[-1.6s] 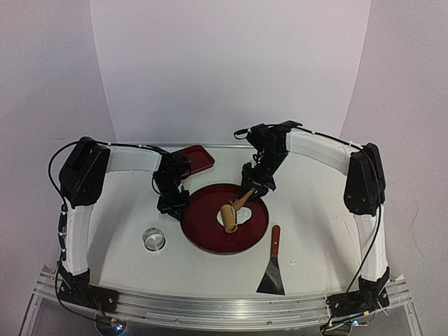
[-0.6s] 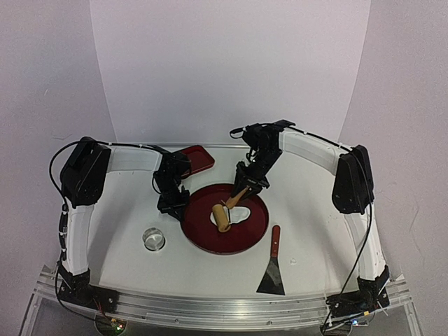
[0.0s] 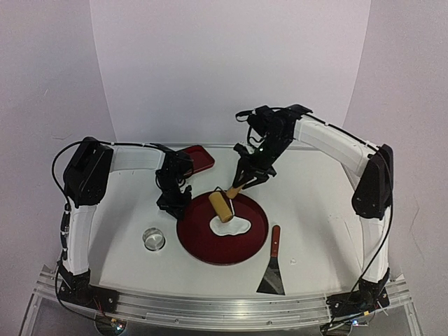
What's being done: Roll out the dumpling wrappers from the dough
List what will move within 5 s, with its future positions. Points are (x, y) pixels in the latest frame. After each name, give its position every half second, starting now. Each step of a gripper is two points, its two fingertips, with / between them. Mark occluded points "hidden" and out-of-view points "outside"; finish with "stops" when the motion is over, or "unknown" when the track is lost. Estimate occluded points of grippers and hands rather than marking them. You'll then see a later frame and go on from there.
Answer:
wooden roller: (226, 200) (232, 210) (238, 219) (238, 224) (229, 234) (217, 246) (220, 236) (230, 218) (239, 206) (248, 197) (248, 200)
round red plate: (223, 228) (220, 231) (217, 235) (217, 235) (217, 235) (217, 236) (217, 233) stops
white dough: (230, 225) (227, 230) (225, 234) (225, 234) (223, 237) (222, 239) (224, 236) stops
left gripper: (178, 220)/(181, 218) (179, 218)/(183, 216) (181, 217)/(185, 214) (182, 215)/(186, 213) (183, 215)/(186, 213) (183, 215)/(186, 213) (186, 210)/(190, 208) (190, 200)/(195, 200) (179, 210)/(190, 209) (170, 224)/(183, 221) (171, 231)/(176, 230)
right gripper: (233, 186)/(242, 190) (237, 196)/(245, 198) (241, 205)/(248, 207) (242, 210)/(249, 210) (234, 218)/(242, 218) (224, 229)/(232, 230) (228, 221)/(236, 222) (237, 204)/(245, 205) (243, 195)/(251, 195) (249, 189)/(257, 188) (249, 191)/(257, 190)

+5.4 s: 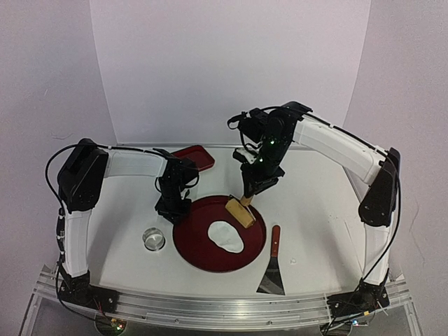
wooden roller: (242, 207) (240, 221) (234, 219) (230, 216) (231, 217) (231, 219) (230, 220) (225, 221) (218, 223) (202, 231) (201, 233)
white dough: (225, 237) (222, 231) (222, 230) (222, 230) (222, 231) (222, 231) (220, 231) (216, 233) (211, 234) (207, 236) (211, 236)
left gripper: (174, 225)/(177, 223) (174, 216)/(177, 215) (175, 214)/(179, 213) stops
right gripper: (245, 197)/(253, 195) (242, 208)/(250, 208) (235, 207)/(243, 206) (232, 204)/(241, 203) (232, 205)/(241, 204) (232, 206)/(241, 205) (231, 207)/(240, 206) (228, 207)/(237, 207) (222, 208)/(231, 210) (209, 215)/(218, 218) (208, 217)/(217, 220)

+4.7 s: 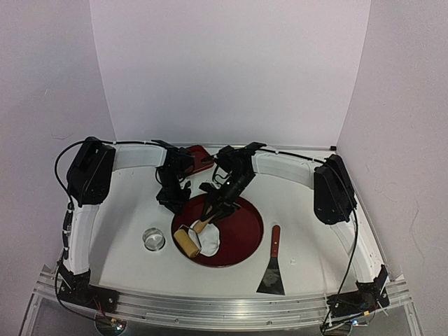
wooden roller: (193, 235) (208, 231) (218, 225) (221, 221) (234, 182) (280, 159) (286, 175) (286, 179) (283, 183) stops
round red plate: (217, 230) (223, 226) (226, 224) stops
white dough: (204, 238) (217, 234) (226, 228) (229, 225) stops
left gripper: (176, 215)/(179, 213) (180, 217)/(183, 215) (182, 216)/(186, 215) (183, 216)/(187, 214) (182, 214)/(188, 212) (170, 204)/(188, 203) (146, 196)/(173, 197) (127, 219)/(153, 217) (125, 239)/(146, 238) (126, 239)/(145, 237) (127, 237)/(142, 234)
right gripper: (201, 220)/(209, 223) (215, 215)/(223, 218) (222, 210)/(231, 211) (225, 206)/(234, 206) (239, 170)/(248, 173) (284, 149)/(292, 154) (291, 166)/(298, 172) (294, 174)/(304, 184) (300, 185)/(318, 197) (270, 165)/(293, 173) (203, 185)/(228, 184)

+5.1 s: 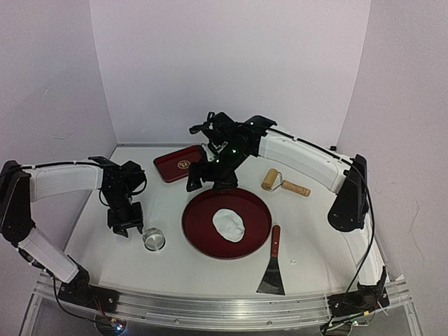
metal ring cutter: (154, 239) (154, 239) (153, 238) (170, 192) (193, 145) (199, 132) (197, 131) (194, 131) (217, 162) (236, 210) (239, 220)
left gripper: (127, 237)/(141, 234) (138, 239)/(147, 237) (142, 242)/(146, 240) (161, 200)/(163, 197) (188, 153)/(189, 149) (194, 140)/(194, 135) (193, 145)/(192, 130) (193, 149)/(191, 125) (150, 184)/(164, 167) (137, 202)/(155, 188) (136, 206)/(154, 193)
right gripper: (188, 191)/(213, 188) (203, 202)/(230, 202) (204, 200)/(230, 200) (194, 166)/(215, 171) (219, 102)/(228, 117) (202, 118)/(208, 131) (200, 118)/(203, 126) (197, 117)/(198, 120) (212, 151)/(214, 154) (226, 206)/(230, 206) (228, 218)/(232, 217)

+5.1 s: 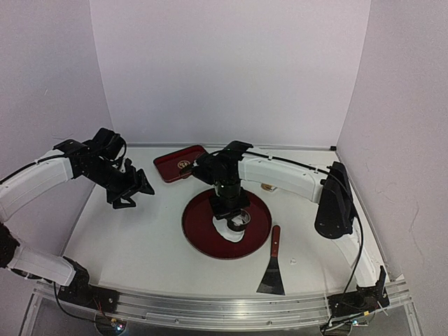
left gripper: (136, 206)/(154, 193) (136, 206)/(154, 194) (136, 206)/(154, 194) (137, 207)/(155, 195) (142, 204)/(158, 194) (170, 200)/(180, 195) (211, 212)/(215, 210) (217, 216)/(220, 214) (223, 220)/(225, 218) stops
right gripper: (228, 218)/(232, 218) (224, 218)/(227, 217) (223, 221)/(226, 220) (221, 221)/(225, 220) (217, 216)/(229, 213) (230, 198)/(234, 198) (236, 209)/(239, 211) (236, 215)/(238, 217) (235, 221)/(238, 223) (234, 223)/(236, 225) (232, 223)/(234, 225)

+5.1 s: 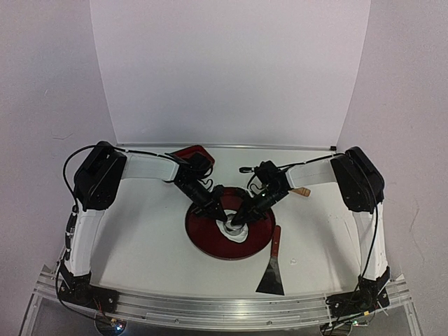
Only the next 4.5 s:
left gripper: (225, 222)/(227, 220) (224, 218)/(227, 216) (220, 208)/(223, 206) (210, 201)/(218, 200) (209, 209)/(220, 207) (215, 216)/(224, 215) (216, 218)/(225, 216) (217, 219)/(225, 218) (220, 220)/(225, 219) (221, 221)/(224, 220)
right gripper: (231, 223)/(233, 225) (233, 220)/(235, 222) (233, 208)/(236, 210) (240, 200)/(244, 202) (245, 210)/(250, 211) (244, 217)/(248, 218) (242, 217)/(247, 218) (241, 218)/(245, 220) (240, 220)/(243, 221) (239, 222)/(242, 223)

